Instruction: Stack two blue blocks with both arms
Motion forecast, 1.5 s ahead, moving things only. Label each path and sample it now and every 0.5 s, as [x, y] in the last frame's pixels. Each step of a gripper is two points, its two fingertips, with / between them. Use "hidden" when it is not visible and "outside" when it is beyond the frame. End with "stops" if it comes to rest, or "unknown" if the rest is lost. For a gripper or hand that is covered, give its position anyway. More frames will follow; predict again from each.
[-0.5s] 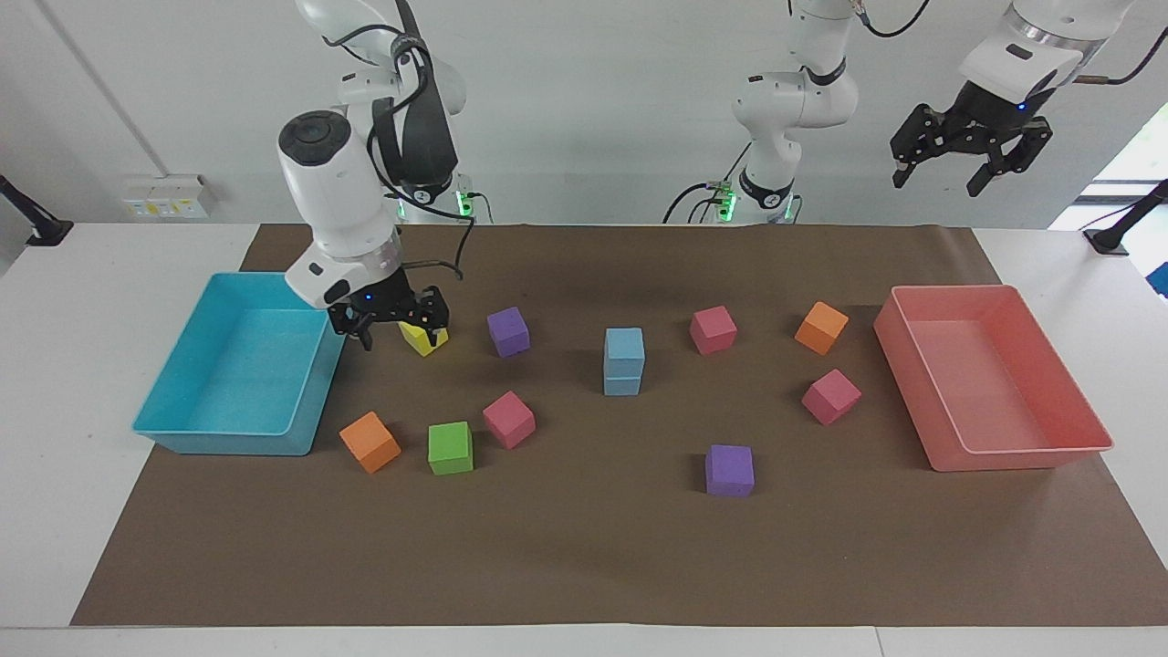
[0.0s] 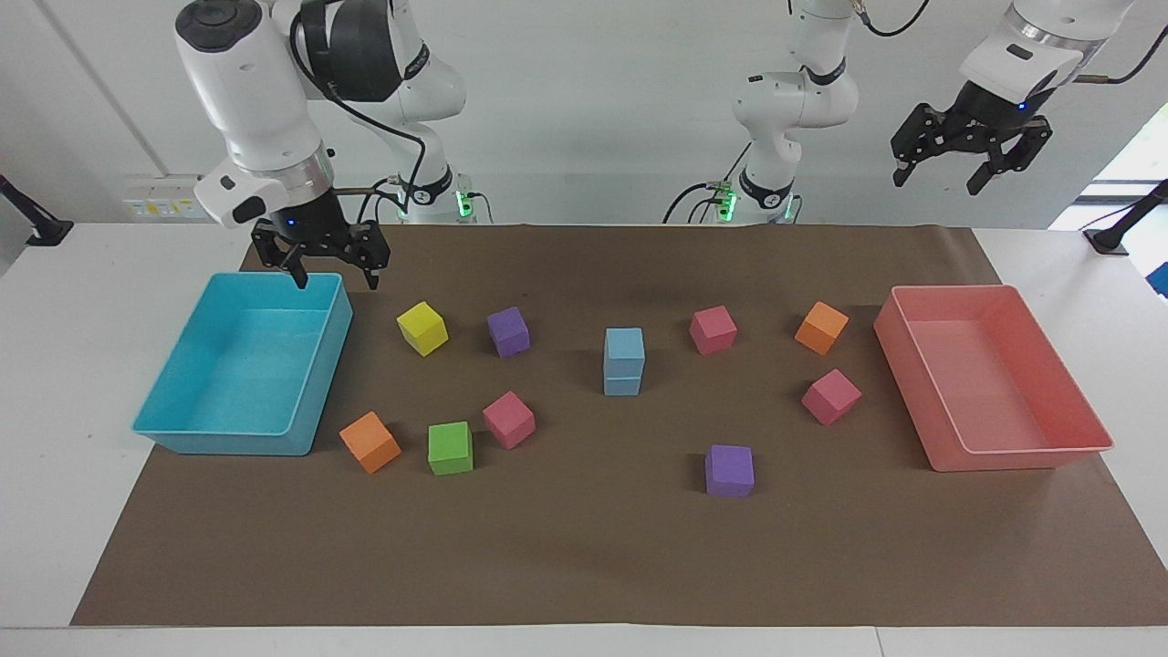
robot's right gripper: [304, 282]/[370, 284] [262, 220]/[330, 224] [247, 192]/[313, 198] [255, 191]/[321, 195]

